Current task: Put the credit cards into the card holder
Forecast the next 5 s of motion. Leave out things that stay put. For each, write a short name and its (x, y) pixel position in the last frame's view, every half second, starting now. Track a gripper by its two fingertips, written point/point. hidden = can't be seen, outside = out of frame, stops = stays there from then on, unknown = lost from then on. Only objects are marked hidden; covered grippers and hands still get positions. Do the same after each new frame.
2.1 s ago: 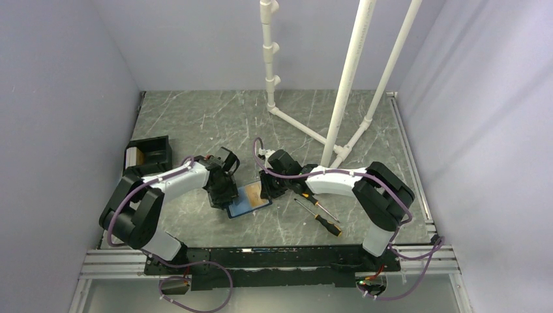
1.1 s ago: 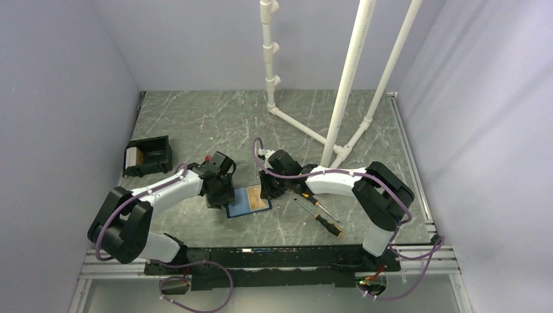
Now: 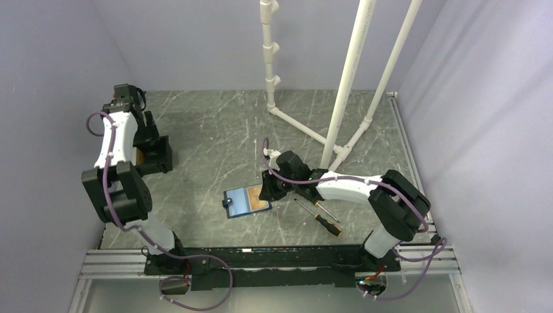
black plastic bin: (148, 156) (148, 156) (147, 155) (144, 155) (143, 154) (143, 154) (146, 154) (169, 147) (178, 144) (168, 145) (166, 146)
robot's left gripper: (124, 151)/(150, 144) (124, 163)/(146, 160) (123, 163)/(139, 161) (126, 162)/(136, 160) (126, 162)/(135, 161) (129, 162)/(137, 160) (140, 160)/(148, 158) (169, 150)/(177, 148) (174, 146)/(181, 144) (159, 150)/(166, 148) (143, 156)/(161, 152)

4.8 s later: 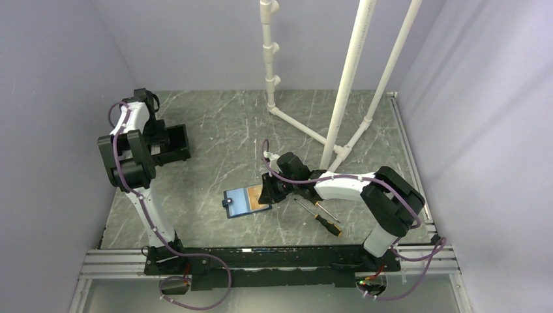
robot's left gripper: (146, 155)/(163, 151) (141, 158)/(158, 154) (144, 155)/(154, 153) (142, 155)/(153, 152) (139, 155)/(151, 152) (138, 155)/(152, 152) (140, 144)/(152, 142) (137, 148)/(150, 146) (138, 148)/(153, 148) (140, 150)/(150, 151) (141, 151)/(147, 151)

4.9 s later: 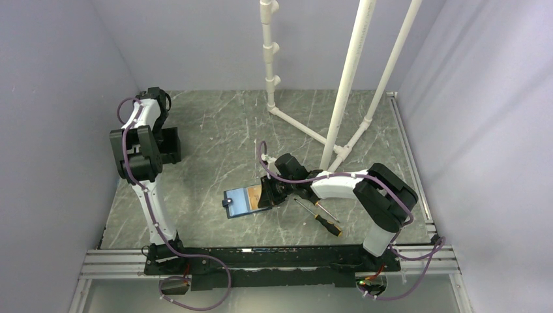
black plastic bin: (157, 147) (156, 147) (155, 148) (155, 148) (151, 149) (145, 150) stops
orange credit card: hidden hidden hidden hidden hidden hidden (215, 138) (236, 149) (237, 154) (247, 176) (254, 194)
robot's left gripper: (141, 151)/(148, 151) (138, 151)/(147, 151) (138, 151)/(144, 151) (138, 150)/(142, 150) (140, 149)/(140, 149) (147, 137)/(147, 137) (216, 146)/(216, 146) (231, 152)/(231, 152) (232, 158)/(232, 158) (233, 171)/(234, 170) (223, 196)/(237, 184)
robot's right gripper: (258, 206)/(260, 205) (258, 205)/(260, 205) (258, 205)/(260, 205) (258, 205)/(260, 205) (258, 205)/(260, 205) (259, 204)/(261, 204) (258, 195)/(261, 193) (238, 169)/(244, 166) (244, 158)/(244, 157) (253, 177)/(253, 177) (257, 195)/(257, 195)

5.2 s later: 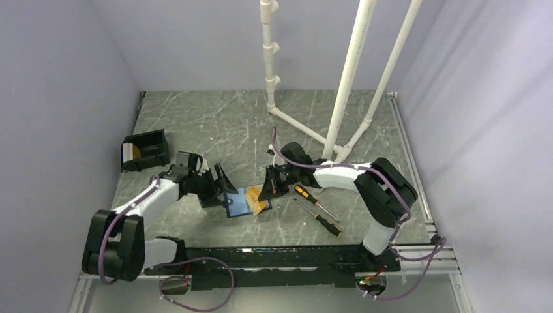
orange credit card: (256, 200) (260, 198) (259, 198) (258, 196) (257, 195) (256, 195) (246, 200) stops
robot's left gripper: (222, 202)/(237, 192) (225, 203)/(235, 199) (226, 203)/(233, 200) (227, 203)/(233, 200) (229, 202)/(235, 199) (226, 203)/(235, 199) (228, 204)/(231, 203) (225, 206)/(228, 205) (228, 200)/(228, 200) (224, 208)/(232, 205) (240, 193)/(242, 192)
robot's right gripper: (259, 199)/(259, 199) (265, 198)/(265, 198) (264, 199)/(264, 199) (260, 194)/(260, 194) (258, 196)/(258, 196) (260, 196)/(263, 194) (250, 200)/(254, 198) (253, 200)/(260, 196) (267, 195)/(278, 189) stops

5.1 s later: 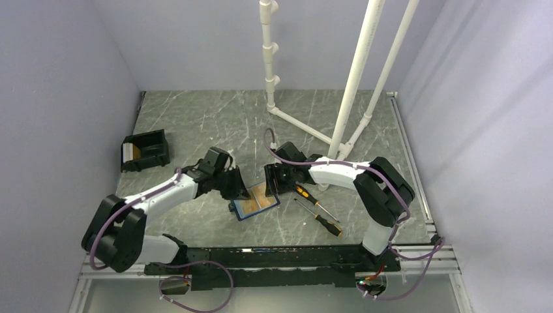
blue card holder: (255, 201) (256, 201) (253, 200) (248, 201) (241, 204) stops
robot's left gripper: (249, 197)/(250, 197) (249, 206)/(249, 206) (252, 206)/(252, 206) (238, 206)/(243, 205) (217, 204)/(228, 200) (218, 205)/(234, 199) (225, 198)/(242, 192) (233, 205)/(241, 201) (221, 210)/(236, 202) (228, 202)/(243, 194) (231, 212)/(240, 205)
robot's right gripper: (267, 195)/(278, 192) (267, 203)/(278, 202) (265, 201)/(274, 201) (252, 200)/(261, 199) (241, 207)/(249, 205) (240, 208)/(248, 206) (241, 209)/(247, 206) stops

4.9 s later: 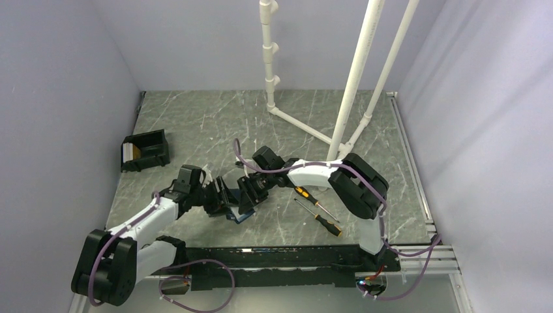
blue card holder: (239, 207) (235, 212) (236, 212) (235, 213) (241, 206) (244, 203) (246, 200) stops
robot's left gripper: (231, 211)/(241, 204) (225, 222)/(233, 214) (221, 215)/(229, 208) (220, 225)/(228, 216) (231, 200)/(241, 192) (224, 190)/(241, 181) (228, 208)/(235, 202) (235, 200)/(239, 193) (239, 194)/(242, 186) (242, 189)/(244, 175) (242, 176)/(242, 162)
robot's right gripper: (240, 212)/(245, 209) (238, 212)/(245, 208) (235, 212)/(239, 210) (234, 214)/(237, 213) (238, 210)/(240, 209) (242, 204)/(244, 203) (244, 202)/(247, 201) stops

